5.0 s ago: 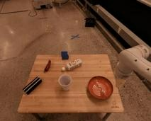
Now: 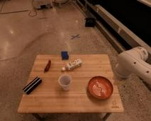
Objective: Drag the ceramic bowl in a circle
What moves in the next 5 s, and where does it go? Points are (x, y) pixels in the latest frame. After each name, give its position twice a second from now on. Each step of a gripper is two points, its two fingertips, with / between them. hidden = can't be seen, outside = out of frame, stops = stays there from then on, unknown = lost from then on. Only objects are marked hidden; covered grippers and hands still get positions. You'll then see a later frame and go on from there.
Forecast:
robot gripper: (112, 75)/(116, 85) (111, 76)/(115, 85) (110, 74)/(114, 84) (108, 75)/(114, 89) (104, 80)/(111, 99) (102, 85)/(110, 104) (101, 87)/(108, 105) (102, 89)/(108, 103) (102, 90)/(107, 101) (103, 92)/(106, 99) (103, 93)/(105, 97)

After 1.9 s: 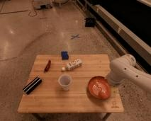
red ceramic bowl: (100, 88) (100, 88) (100, 88) (100, 88) (100, 87) (100, 87) (100, 87) (97, 88) (94, 88) (90, 89) (87, 90)
robot gripper: (104, 79)/(112, 97) (102, 84)/(110, 103) (101, 87)/(108, 105) (102, 89)/(108, 104) (102, 90)/(107, 102) (103, 91)/(106, 100) (103, 93)/(105, 98) (101, 94)/(102, 98) (97, 94)/(99, 99) (94, 95)/(96, 100) (91, 96)/(92, 100)

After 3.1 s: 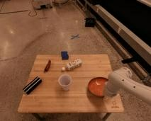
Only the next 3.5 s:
red ceramic bowl: (100, 87) (97, 88) (93, 88) (90, 89) (86, 90) (83, 90) (80, 91) (76, 92)
translucent plastic cup: (65, 82) (65, 82) (64, 81) (64, 81) (63, 81) (63, 80) (62, 80) (62, 79)
robot gripper: (103, 93)/(105, 97) (100, 94)/(102, 98) (97, 94)/(98, 99) (93, 95)/(95, 100) (90, 96)/(91, 101) (87, 96)/(88, 101) (83, 97)/(85, 102) (80, 98)/(81, 103)

